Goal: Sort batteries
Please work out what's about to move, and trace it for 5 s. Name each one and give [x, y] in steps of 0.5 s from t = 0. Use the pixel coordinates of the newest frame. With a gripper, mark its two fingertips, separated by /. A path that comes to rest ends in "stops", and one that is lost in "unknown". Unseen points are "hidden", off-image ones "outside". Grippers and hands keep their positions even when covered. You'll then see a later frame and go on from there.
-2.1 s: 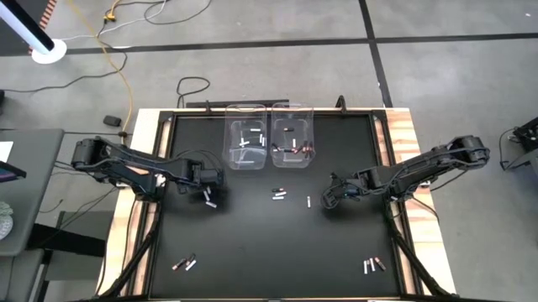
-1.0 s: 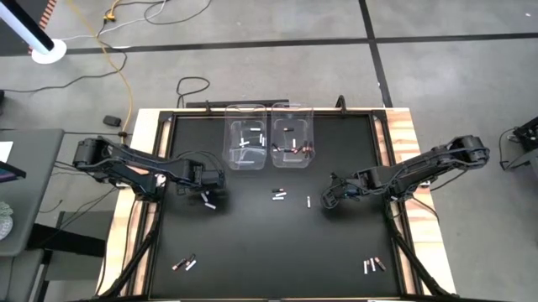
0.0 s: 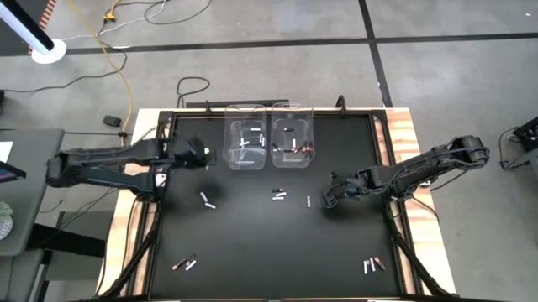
white battery: [207, 166] [224, 158] [240, 150] [251, 146] stops
robot's left gripper: [209, 161]/[210, 160] [229, 115]/[230, 115] [253, 134]/[254, 135] [255, 140]/[255, 142] [255, 140]/[256, 142] [255, 139]/[256, 143] [250, 122]/[253, 125] [218, 119]/[222, 121] [195, 162]/[200, 163] [195, 180]/[201, 179] [200, 190]/[207, 188]
robot's right gripper: [323, 192]/[329, 189] [322, 184]/[328, 181] [320, 182]/[326, 180] [320, 181]/[326, 180] [320, 181]/[326, 180] [320, 181]/[326, 180] [320, 182]/[326, 180] [320, 188]/[326, 185] [321, 195]/[326, 191] [322, 202]/[327, 198] [323, 206]/[327, 201]

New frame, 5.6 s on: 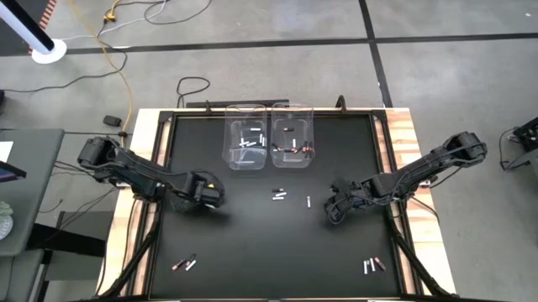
robot's left gripper: [199, 200]/[206, 197] [198, 201]/[205, 198] [201, 200]/[203, 199] [201, 197]/[203, 197] [204, 166]/[206, 165] [229, 111]/[230, 112] [250, 128]/[251, 129] [252, 142]/[253, 143] [252, 145]/[252, 147] [252, 138]/[254, 143] [244, 125]/[247, 129]
robot's right gripper: [323, 206]/[328, 201] [323, 206]/[328, 201] [323, 206]/[328, 201] [323, 206]/[328, 201] [322, 200]/[327, 196] [321, 190]/[327, 187] [321, 186]/[327, 185] [321, 184]/[327, 184] [321, 184]/[327, 184] [321, 184]/[328, 183] [321, 190]/[327, 188]

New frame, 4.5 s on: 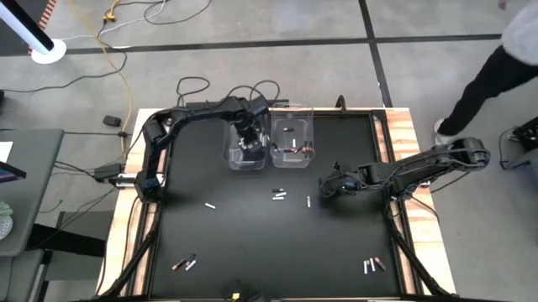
robot's left gripper: [252, 138]/[254, 143] [244, 125]/[247, 129] [212, 140]/[216, 145] [218, 162]/[220, 167] [208, 184]/[208, 189] [213, 197]/[211, 202] [211, 204]/[210, 209] [211, 204]/[210, 206] [214, 204]/[213, 205] [235, 193]/[235, 194] [250, 138]/[250, 140]

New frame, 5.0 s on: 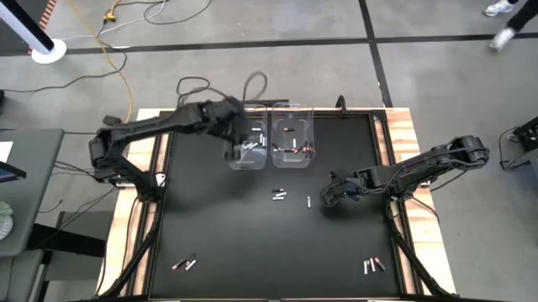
robot's left gripper: [250, 138]/[250, 140] [251, 129]/[251, 130] [251, 137]/[252, 139] [250, 134]/[251, 140] [256, 112]/[260, 118] [257, 145]/[260, 151] [264, 192]/[267, 199] [231, 197]/[234, 204] [213, 193]/[214, 200] [213, 194]/[213, 201] [214, 184]/[216, 191]
robot's right gripper: [322, 191]/[328, 187] [322, 191]/[328, 187] [322, 190]/[328, 188] [322, 190]/[328, 188] [322, 190]/[328, 188] [322, 199]/[328, 196] [317, 210]/[322, 205] [304, 196]/[308, 193] [303, 192]/[309, 190] [305, 200]/[316, 198] [307, 199]/[315, 198]

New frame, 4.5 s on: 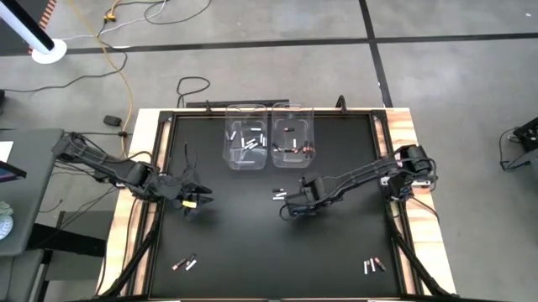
robot's left gripper: [213, 194]/[213, 201] [214, 184]/[216, 191] [215, 180]/[216, 187] [215, 184]/[216, 191] [215, 184]/[216, 191] [213, 178]/[213, 186] [216, 187]/[215, 195] [217, 185]/[217, 193] [217, 183]/[218, 191] [217, 178]/[218, 185] [217, 177]/[218, 184]
robot's right gripper: [305, 200]/[316, 198] [307, 199]/[315, 198] [310, 205]/[312, 205] [311, 206]/[313, 206] [311, 200]/[313, 200] [311, 186]/[313, 186] [279, 157]/[280, 156] [238, 126]/[239, 124] [241, 135]/[242, 133] [243, 142]/[244, 140] [242, 141]/[244, 138]

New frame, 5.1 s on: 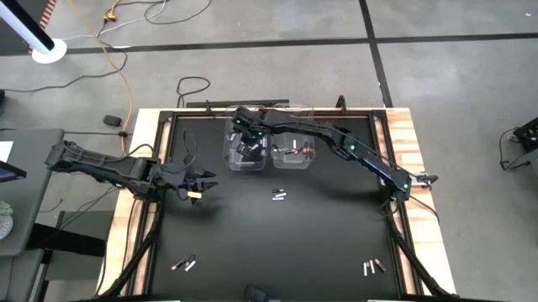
robot's right gripper: [242, 141]/[244, 137] [242, 125]/[244, 121] [263, 135]/[266, 131] [285, 179]/[289, 175] [306, 217]/[309, 212] [295, 213]/[297, 209] [294, 192]/[296, 187] [291, 203]/[292, 196] [281, 207]/[282, 197] [275, 207]/[276, 199] [276, 208]/[277, 200]

